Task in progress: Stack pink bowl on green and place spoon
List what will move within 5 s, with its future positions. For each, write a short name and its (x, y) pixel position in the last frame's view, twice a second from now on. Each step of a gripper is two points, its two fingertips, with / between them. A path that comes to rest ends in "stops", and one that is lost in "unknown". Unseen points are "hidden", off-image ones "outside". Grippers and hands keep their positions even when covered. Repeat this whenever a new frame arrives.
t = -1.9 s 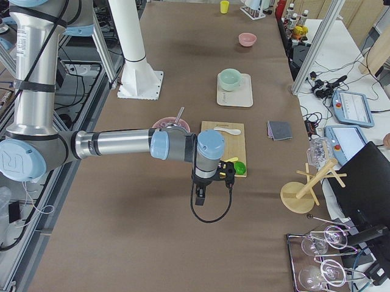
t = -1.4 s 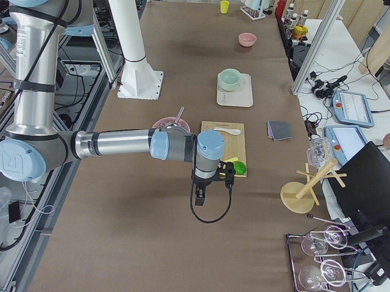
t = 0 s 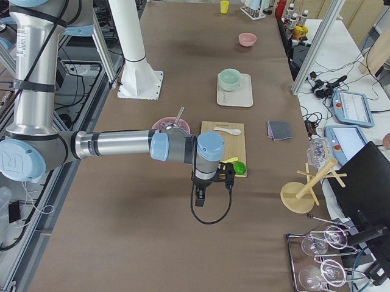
robot's left gripper: outside outside outside outside outside outside (238, 7)/(237, 12) (244, 23)/(244, 29) (243, 29)/(244, 34) (242, 32)/(243, 36) (241, 35)/(241, 36)
robot's right gripper: (199, 181)/(198, 202) (199, 181)/(198, 202) (199, 181)/(198, 202) (199, 180)/(199, 202) (200, 179)/(199, 200) (208, 172)/(209, 193) (217, 167)/(220, 187) (219, 167)/(221, 187) (219, 163)/(221, 184) stops

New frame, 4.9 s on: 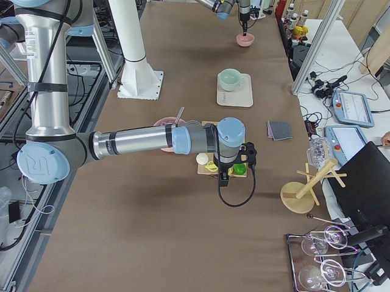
small pink bowl: (245, 40) (247, 35) (250, 31) (252, 28) (254, 28) (256, 28) stops
white spoon: hidden hidden hidden (229, 131) (229, 131) (229, 131) (229, 131) (229, 131) (229, 131) (230, 128) (232, 123)
robot's left gripper: (241, 35)/(241, 36) (243, 32)/(243, 32) (245, 25)/(245, 25) (246, 24)/(246, 24) (248, 24)/(249, 24) stops
robot's right gripper: (220, 161)/(222, 182) (223, 156)/(224, 177) (234, 133)/(234, 152) (240, 112)/(239, 127) (234, 114)/(233, 127) (230, 121)/(230, 133) (227, 123)/(226, 135) (225, 124)/(223, 134) (224, 128)/(222, 136) (224, 130)/(223, 132) (227, 123)/(226, 125)

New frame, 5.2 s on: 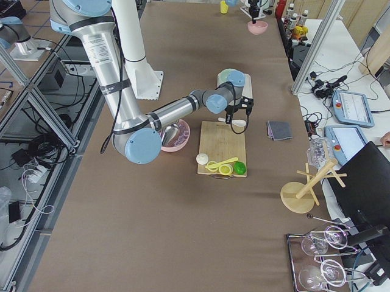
small pink bowl: (258, 27) (250, 42) (242, 55) (237, 61) (232, 67) (229, 72) (229, 73) stops
white spoon: (233, 122) (239, 118) (244, 115) (245, 114) (245, 114) (245, 113) (245, 112) (246, 111) (243, 97) (239, 75) (235, 58)
robot's left gripper: (251, 25)/(251, 25) (241, 40)/(242, 40) (233, 54)/(234, 54) (228, 65)/(228, 65) (226, 66)/(226, 67) (225, 68)/(225, 69) (225, 68)/(225, 69) (225, 67)/(228, 68) (229, 62)/(233, 63) (233, 51)/(238, 52) (234, 49)/(238, 49)
robot's right gripper: (229, 120)/(229, 122) (237, 118)/(236, 120) (239, 115)/(239, 117) (240, 113)/(240, 116) (240, 113)/(240, 115) (240, 113)/(240, 115) (240, 113)/(240, 115) (240, 112)/(240, 115) (241, 103)/(241, 106) (240, 77)/(240, 79) (232, 55)/(231, 57)

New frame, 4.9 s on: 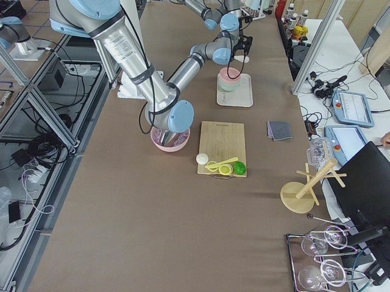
white spoon: (236, 58) (227, 59) (224, 60) (224, 62) (225, 67) (225, 75) (225, 76) hidden hidden hidden (225, 76)
robot's left gripper: (234, 49)/(238, 49) (234, 49)/(238, 49) (234, 49)/(239, 49) (234, 49)/(238, 49) (234, 49)/(238, 49) (234, 49)/(238, 49) (234, 43)/(237, 44) (237, 21)/(238, 25) (233, 4)/(232, 9) (228, 2)/(227, 7) (229, 2)/(228, 7)
robot's right gripper: (233, 58)/(233, 60) (223, 55)/(222, 57) (216, 58)/(215, 60) (220, 62)/(219, 64) (221, 65)/(220, 68) (223, 60)/(220, 70) (227, 69)/(224, 81) (226, 96)/(227, 108) (224, 125)/(227, 140) (224, 155)/(226, 173) (224, 177)/(227, 197)

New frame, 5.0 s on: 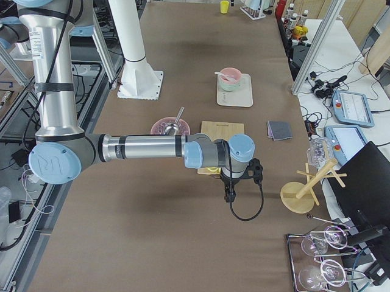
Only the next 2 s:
robot's left gripper: (229, 2)/(229, 7) outside/(228, 4) outside/(224, 3) stops

